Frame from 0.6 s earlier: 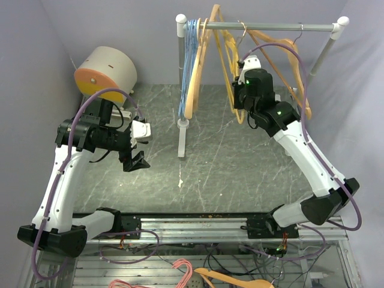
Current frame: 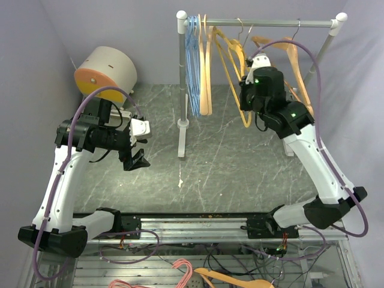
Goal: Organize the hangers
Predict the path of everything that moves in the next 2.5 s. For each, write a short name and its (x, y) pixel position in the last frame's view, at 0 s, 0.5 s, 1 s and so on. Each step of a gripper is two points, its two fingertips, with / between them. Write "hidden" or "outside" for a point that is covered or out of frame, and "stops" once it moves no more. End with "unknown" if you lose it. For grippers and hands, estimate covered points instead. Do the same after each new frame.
cream hanger: (202, 68) (201, 65) (206, 67) (208, 64) (207, 67) (192, 68)
cream hanger: (208, 68) (206, 64) (210, 65) (212, 63) (211, 66) (199, 68)
yellow hanger with metal hook: (232, 72) (236, 72) (224, 65) (220, 61) (221, 68) (211, 68)
yellow hanger with metal hook: (240, 75) (244, 73) (239, 65) (238, 62) (239, 64) (241, 67)
brown wooden hanger: (288, 72) (280, 63) (284, 67) (281, 63) (282, 70) (281, 71)
left gripper: (149, 165)/(143, 151) (150, 164)/(143, 149) (150, 166)/(143, 149) (150, 166)/(143, 150) (149, 164)/(143, 149) (142, 155)/(138, 141)
right gripper: (242, 82)/(243, 97) (241, 81)/(241, 97) (230, 69)/(231, 85) (223, 65)/(224, 82) (218, 71)/(219, 97) (241, 77)/(245, 101)

